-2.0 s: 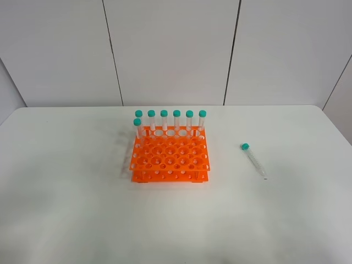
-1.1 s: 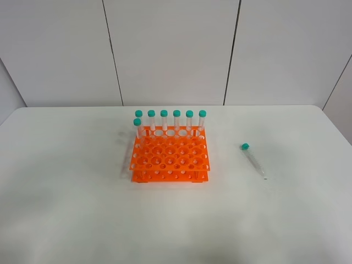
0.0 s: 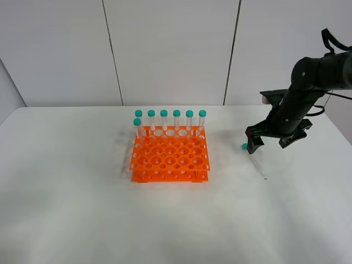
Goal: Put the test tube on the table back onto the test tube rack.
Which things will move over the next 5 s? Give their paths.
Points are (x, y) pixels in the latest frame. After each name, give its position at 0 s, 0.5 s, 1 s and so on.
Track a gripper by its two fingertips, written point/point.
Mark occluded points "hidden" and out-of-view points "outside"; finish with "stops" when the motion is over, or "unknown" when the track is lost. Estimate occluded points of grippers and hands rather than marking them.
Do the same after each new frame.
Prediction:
clear test tube with green cap: (254, 159) (254, 159) (254, 159) (257, 146) (273, 133) (275, 126) (235, 117) (207, 127) (184, 134) stops
left gripper: outside outside outside outside outside outside outside outside outside (125, 101)/(109, 113) (175, 109)/(157, 118)
right gripper: (251, 153)/(283, 147) (243, 160)/(273, 154) (242, 166)/(268, 161) (251, 156)/(266, 153) (271, 145)/(278, 143) (276, 139)/(286, 140) (237, 134)/(251, 141) (209, 142)/(225, 150) (185, 148)/(203, 158) stops

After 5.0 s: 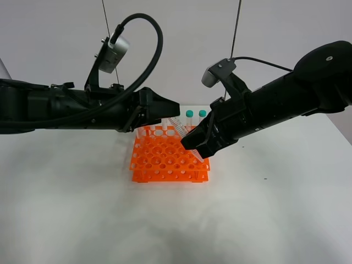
left gripper: (179, 109)/(161, 119) (192, 114)/(174, 122) (189, 114)/(174, 121) (187, 115)/(176, 120) (184, 116)/(179, 118) stops
right gripper: (185, 148)/(203, 157) (184, 151)/(203, 159) (186, 149)/(201, 156) (188, 151)/(204, 158) (189, 150)/(205, 158) (202, 141)/(219, 145) (215, 131)/(233, 131) (228, 122)/(248, 118) (262, 131)/(294, 126) (295, 139)/(340, 134) (331, 208)/(351, 207)

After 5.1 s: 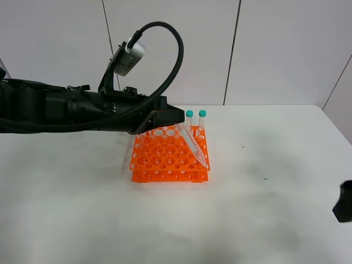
clear test tube with green cap: (188, 139) (188, 139) (183, 125) (175, 104) (165, 91) (158, 101) (150, 110) (156, 110) (153, 118) (152, 121) (152, 127)
left gripper: (184, 116)/(179, 118) (184, 116)/(179, 118) (178, 101)/(173, 103) (169, 77)/(164, 80) (159, 64)/(154, 67) (158, 89)/(153, 82) (156, 114)/(152, 98) (166, 111)/(160, 97) (163, 116)/(157, 103) (163, 119)/(157, 107) (163, 126)/(157, 113)

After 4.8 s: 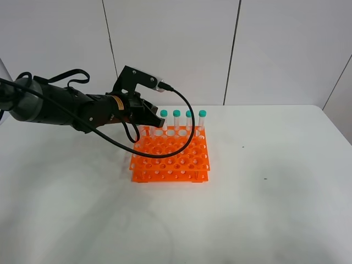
clear test tube with green cap: (152, 124) (152, 130) (153, 132) stops
left gripper: (163, 123)/(157, 110) (163, 130)/(157, 117) (164, 132)/(158, 119) (165, 133)/(159, 121) (166, 132)/(159, 121) (165, 134)/(159, 122) (165, 136)/(159, 123) (165, 138)/(159, 125) (166, 138)/(162, 125) (162, 110)/(160, 95) (130, 107)/(136, 98)

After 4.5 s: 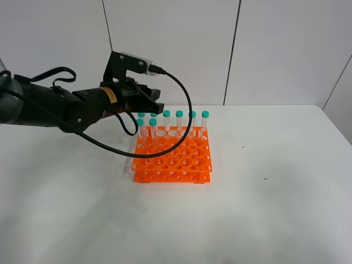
left gripper: (162, 108)/(159, 94) (129, 107)/(135, 99) (96, 106)/(110, 104) (59, 112)/(81, 112) (39, 120)/(65, 120) (31, 121)/(58, 120) outside outside outside outside outside

